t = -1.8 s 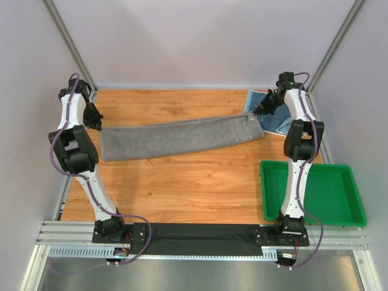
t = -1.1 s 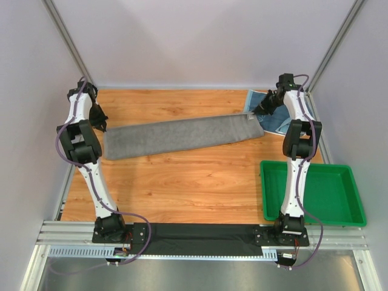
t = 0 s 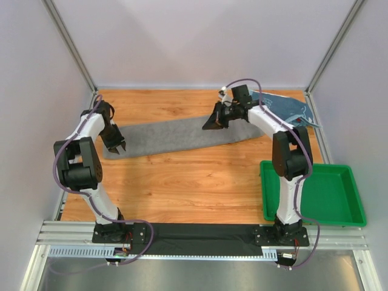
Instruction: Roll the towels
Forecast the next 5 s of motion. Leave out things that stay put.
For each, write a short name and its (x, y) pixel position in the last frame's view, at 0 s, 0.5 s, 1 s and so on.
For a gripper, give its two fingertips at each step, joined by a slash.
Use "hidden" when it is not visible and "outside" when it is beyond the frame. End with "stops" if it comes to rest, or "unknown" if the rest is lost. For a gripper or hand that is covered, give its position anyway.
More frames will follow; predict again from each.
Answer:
grey towel: (182, 134) (182, 134) (182, 135) (178, 136) (170, 138) (167, 139) stops
robot's left gripper: (120, 153)/(125, 150) (119, 156)/(121, 155) (114, 157)/(116, 157) (111, 158)/(112, 158) (100, 162)/(101, 161) (98, 158)/(102, 156) (100, 136)/(111, 129) (122, 122)/(131, 118) (121, 105)/(121, 98) (124, 104)/(123, 98) (125, 106)/(126, 100)
robot's right gripper: (204, 127)/(204, 127) (177, 139)/(177, 139) (185, 149)/(185, 149) (212, 146)/(212, 146) (230, 138)/(230, 138) (245, 133)/(245, 134) (251, 130)/(258, 137) (248, 141)/(256, 148) (238, 137)/(245, 144) (237, 134)/(244, 141) (242, 138)/(243, 140)

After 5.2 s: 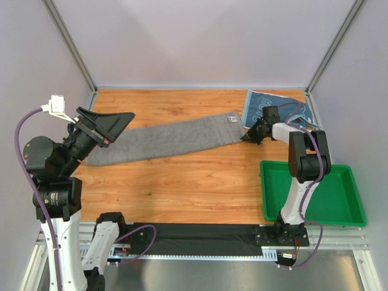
grey towel: (166, 138) (179, 139) (173, 140) (166, 139) (153, 141) (146, 146) (144, 148) stops
robot's left gripper: (127, 117)/(133, 111) (117, 147)/(132, 140) (109, 164)/(127, 156) (104, 172)/(122, 163) (106, 173)/(124, 165) (104, 174)/(122, 165) (103, 174)/(122, 165) (106, 173)/(124, 164) (112, 174)/(128, 163) (110, 175)/(125, 163) (115, 177)/(128, 166)
robot's right gripper: (243, 139)/(243, 139) (258, 136)/(258, 136) (231, 111)/(231, 111) (186, 108)/(186, 108) (154, 117)/(154, 117) (129, 127)/(129, 127) (117, 146)/(126, 146) (148, 121)/(160, 123) (193, 144)/(206, 148) (183, 154)/(191, 156) (205, 156)/(206, 157)

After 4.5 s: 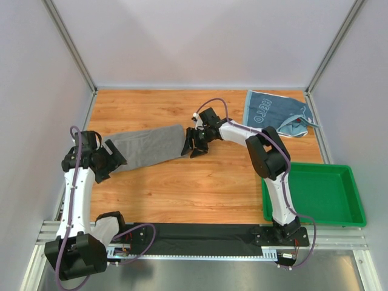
grey towel: (144, 149) (145, 149) (145, 149) (145, 149) (162, 147) (182, 144) (190, 143) (190, 142) (189, 141) (187, 140) (184, 140)
robot's left gripper: (110, 175)/(125, 163) (115, 176)/(128, 166) (114, 172)/(128, 163) (113, 171)/(127, 162) (119, 170)/(132, 162) (144, 167)/(156, 162) (152, 158)/(164, 153) (159, 154)/(159, 154) (173, 122)/(173, 122) (151, 137)/(151, 137) (141, 145)/(147, 144)
robot's right gripper: (183, 154)/(191, 156) (205, 156)/(206, 157) (197, 145)/(208, 150) (181, 151)/(186, 152) (213, 151)/(213, 151) (224, 152)/(233, 155) stops

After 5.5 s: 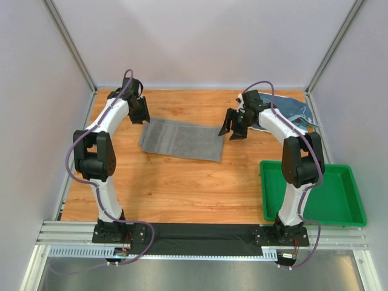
grey towel: (182, 139) (182, 140) (184, 145) (191, 158) stops
robot's left gripper: (144, 123)/(149, 121) (151, 129)/(156, 127) (149, 141)/(154, 140) (142, 148)/(147, 146) (153, 144)/(157, 143) (154, 145)/(158, 144) (155, 146)/(158, 145) (156, 144)/(156, 144) (156, 145)/(158, 145) (156, 146)/(160, 145) (158, 148)/(158, 148)
robot's right gripper: (220, 135)/(229, 139) (213, 132)/(222, 136) (217, 139)/(225, 142) (223, 144)/(234, 148) (226, 147)/(237, 150) stops

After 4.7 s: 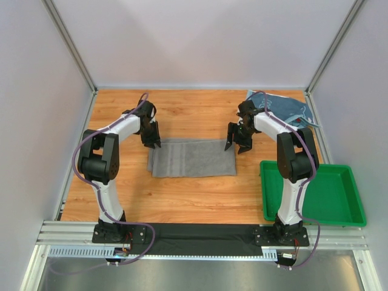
robot's left gripper: (156, 147)/(161, 146) (158, 148)/(158, 148) (160, 136)/(160, 136) (157, 132)/(157, 132) (155, 138)/(156, 138) (146, 135)/(151, 135) (157, 159)/(162, 158) (151, 157)/(155, 156) (147, 147)/(151, 147) (151, 146)/(154, 146) (147, 139)/(150, 139)
robot's right gripper: (226, 150)/(238, 153) (226, 149)/(238, 152) (226, 150)/(238, 153) (226, 149)/(238, 152) (226, 144)/(238, 147) (209, 138)/(215, 141) (213, 141)/(218, 145) (215, 144)/(220, 147) (207, 142)/(214, 144) (215, 174)/(220, 176) (215, 165)/(223, 170)

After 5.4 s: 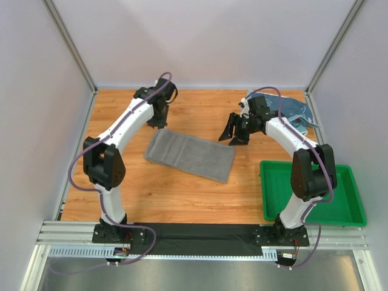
robot's left gripper: (155, 128)/(158, 128) (196, 154)/(199, 155) (207, 162)/(210, 163) (218, 183)/(222, 187) (216, 183)/(225, 191) (218, 183)/(225, 189) (220, 185)/(221, 185) (217, 184)/(218, 184) (215, 185)/(215, 185) stops
robot's right gripper: (220, 140)/(229, 144) (229, 149)/(238, 153) (231, 155)/(232, 155) (228, 158)/(239, 163) (232, 161)/(244, 166) (232, 161)/(244, 166) (225, 162)/(236, 168) (223, 163)/(232, 170) (227, 165)/(228, 165) (229, 161)/(233, 163) (232, 158)/(240, 161)

